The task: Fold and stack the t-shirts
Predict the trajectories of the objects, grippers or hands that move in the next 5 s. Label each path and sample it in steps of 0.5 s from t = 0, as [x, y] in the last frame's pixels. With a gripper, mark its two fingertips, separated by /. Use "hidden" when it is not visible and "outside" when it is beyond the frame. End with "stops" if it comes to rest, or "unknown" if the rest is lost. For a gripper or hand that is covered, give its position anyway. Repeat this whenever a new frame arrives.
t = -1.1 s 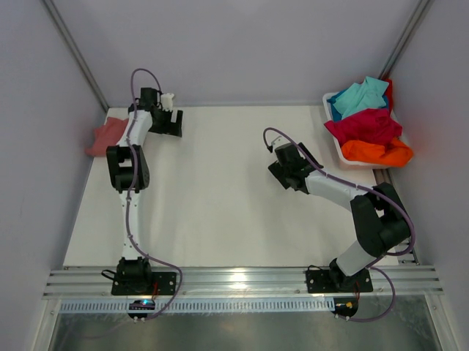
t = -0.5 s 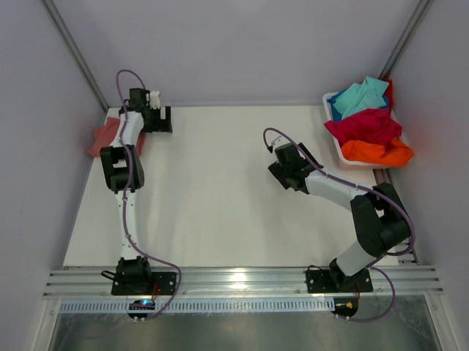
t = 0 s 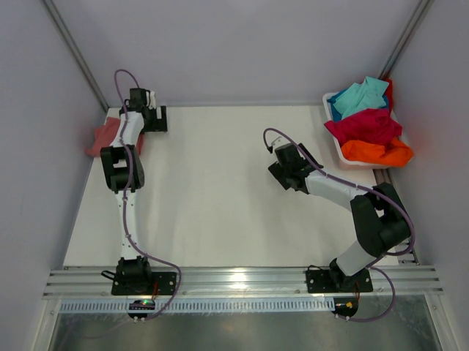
robot's left gripper: [145, 132]/[166, 131] [141, 132]/[161, 131] [157, 133]/[177, 135] [168, 101]/[193, 106] [130, 147]/[158, 148] [126, 153]/[153, 151] [130, 158]/[156, 156] [132, 163]/[157, 160] [134, 162]/[159, 160] [134, 167]/[158, 165] [142, 166]/[165, 166]
robot's right gripper: [290, 178]/[310, 164] [290, 179]/[310, 164] [289, 179]/[309, 165] [346, 125]/[377, 124] [331, 156]/[359, 151] [348, 151]/[375, 160] [344, 166]/[369, 174] [329, 167]/[354, 169] [319, 171]/[345, 169] [316, 174]/[342, 171] [315, 174]/[341, 170]

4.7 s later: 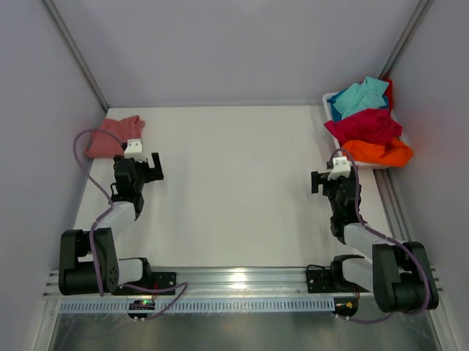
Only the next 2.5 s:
robot's left gripper: [134, 165]/[159, 163] [146, 176]/[169, 176] stops
robot's right gripper: [316, 174]/[341, 170] [315, 174]/[341, 170] [317, 174]/[343, 171] [319, 176]/[344, 173] [312, 173]/[337, 169] [306, 184]/[330, 179]

